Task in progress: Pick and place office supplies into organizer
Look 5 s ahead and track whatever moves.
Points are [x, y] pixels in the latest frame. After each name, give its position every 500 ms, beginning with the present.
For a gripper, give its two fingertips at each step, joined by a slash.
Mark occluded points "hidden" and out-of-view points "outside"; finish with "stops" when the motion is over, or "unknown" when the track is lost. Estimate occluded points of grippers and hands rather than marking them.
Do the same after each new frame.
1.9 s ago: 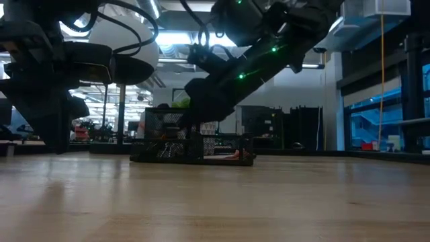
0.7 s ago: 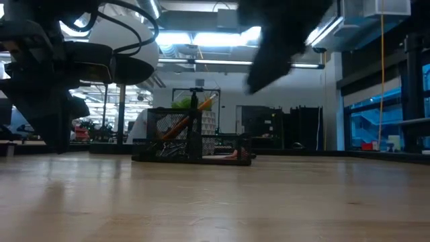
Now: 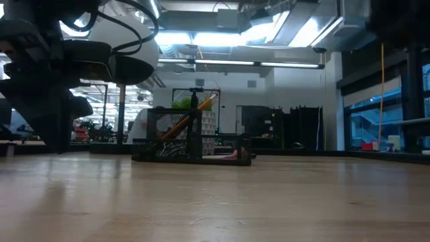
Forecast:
red pen: hidden hidden hidden hidden hidden [356, 120] [218, 60] [187, 83] [183, 102] [179, 121] [173, 134]
robot's left gripper: [63, 152]/[55, 147] [62, 152]/[54, 148] [54, 153]/[46, 148] [51, 153]/[41, 148] [51, 153]/[41, 148] [49, 153]/[39, 148] [51, 153]/[41, 148] [60, 152]/[52, 148] [67, 151]/[59, 147] [76, 149]/[70, 147] [77, 149]/[71, 147]
robot's right gripper: outside outside outside outside outside [356, 121]/[360, 123] [219, 46]/[221, 50] [186, 82]/[188, 83] [182, 119]/[185, 118] [182, 127]/[185, 126] [181, 127]/[186, 126]

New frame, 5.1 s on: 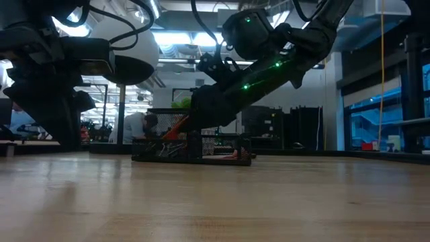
red pen: [172, 136] [168, 141] [165, 145] stops
red and black scissors: [232, 155] [232, 155] [232, 155] [232, 155] [232, 155] [232, 155] [232, 155] [232, 155] [232, 155] [234, 147] [238, 115]
robot's left gripper: [77, 149]/[71, 147] [77, 149]/[71, 147] [76, 150]/[70, 147] [87, 147]/[83, 146] stops
robot's right gripper: [181, 128]/[186, 126] [191, 89]/[196, 89] [243, 71]/[245, 73] [247, 115]/[247, 114] [243, 144]/[241, 141] [243, 145]/[240, 144] [244, 159]/[241, 156] [249, 167]/[246, 165] [249, 166]/[248, 166] [256, 150]/[255, 148] [263, 141]/[261, 139]

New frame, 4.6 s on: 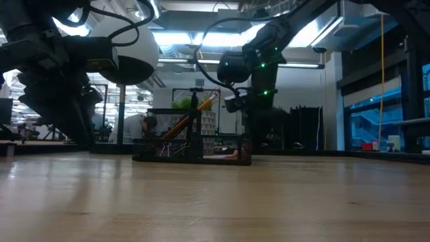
red and black scissors: [234, 146] [239, 107] [240, 76] [227, 78] [214, 80] [207, 83] [204, 90] [201, 93] [199, 93] [199, 95] [199, 100]
robot's left gripper: [91, 146]/[86, 145] [86, 147]/[81, 146] [70, 152]/[62, 150] [66, 153]/[58, 151] stops
robot's right gripper: [257, 149]/[255, 147] [262, 131]/[260, 129] [256, 68]/[254, 64] [237, 49]/[233, 44] [233, 64]/[228, 60] [231, 66]/[225, 62] [229, 72]/[223, 68] [225, 76]/[219, 72] [223, 79]/[217, 74] [225, 81]/[214, 74] [222, 83]/[210, 74]

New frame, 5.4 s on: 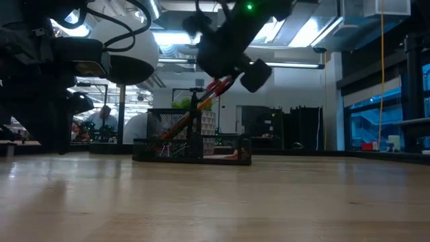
red and black scissors: [201, 101] [201, 101] [207, 109] [217, 122] [226, 134] [232, 144] [239, 155] stops
robot's left gripper: [64, 153]/[55, 151] [63, 153]/[55, 151] [63, 153]/[55, 151] [63, 153]/[55, 151] [63, 153]/[55, 151] [63, 153]/[55, 151] [63, 153]/[55, 151] [68, 152]/[61, 150] [88, 148]/[85, 146] [87, 148]/[85, 146] [94, 145]/[92, 144]
robot's right gripper: [217, 79]/[206, 69] [214, 30]/[212, 18] [221, 36]/[221, 36] [235, 79]/[237, 75] [238, 79]/[239, 76] [238, 79]/[240, 76] [237, 80]/[238, 77] [251, 96]/[248, 94] [252, 122]/[247, 120] [250, 144]/[244, 141] [255, 149]/[249, 146]

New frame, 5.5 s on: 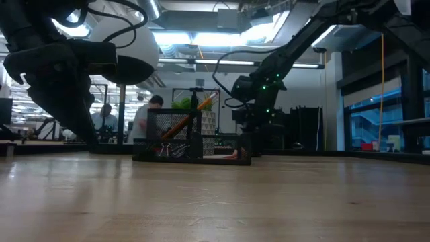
red and black scissors: [239, 155] [240, 155] [245, 155] [248, 155] stops
robot's left gripper: [95, 145]/[94, 144] [95, 145]/[94, 144] [95, 145]/[94, 144] [92, 146]/[89, 145] [92, 146]/[89, 146] [88, 148]/[84, 147] [88, 148]/[84, 147] [77, 151]/[72, 149] [75, 151]/[69, 150] [75, 151]/[68, 150] [71, 153]/[64, 152]
robot's right gripper: [257, 164]/[251, 161] [258, 165]/[255, 163] [266, 166]/[264, 165] [269, 158]/[267, 157] [272, 148]/[270, 146] [267, 138]/[266, 137] [268, 141]/[269, 141] [276, 146]/[278, 146] [276, 154]/[281, 154] [274, 153]/[282, 154] [271, 153]/[279, 154]

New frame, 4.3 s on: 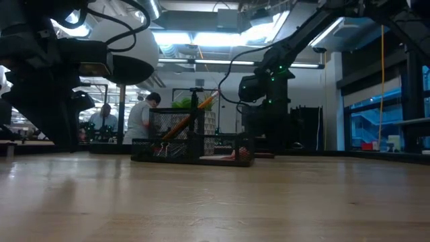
red and black scissors: [252, 155] [252, 155] [251, 155] [254, 156] [254, 156] [254, 156] [250, 135] [241, 108] [209, 69] [191, 85] [187, 87]
robot's left gripper: [75, 151]/[68, 150] [73, 153]/[66, 151] [69, 155]/[62, 154] [68, 155]/[61, 154] [67, 155]/[60, 154] [67, 155]/[60, 154] [64, 156]/[57, 155] [53, 158]/[45, 156] stops
robot's right gripper: [274, 153]/[282, 154] [275, 153]/[283, 154] [265, 152]/[274, 154] [269, 163]/[278, 163] [273, 166]/[275, 166] [274, 164]/[274, 163] [268, 146]/[268, 146] [263, 103]/[263, 102] [234, 55]/[234, 54] [212, 71]/[212, 70] [205, 69]/[205, 67]

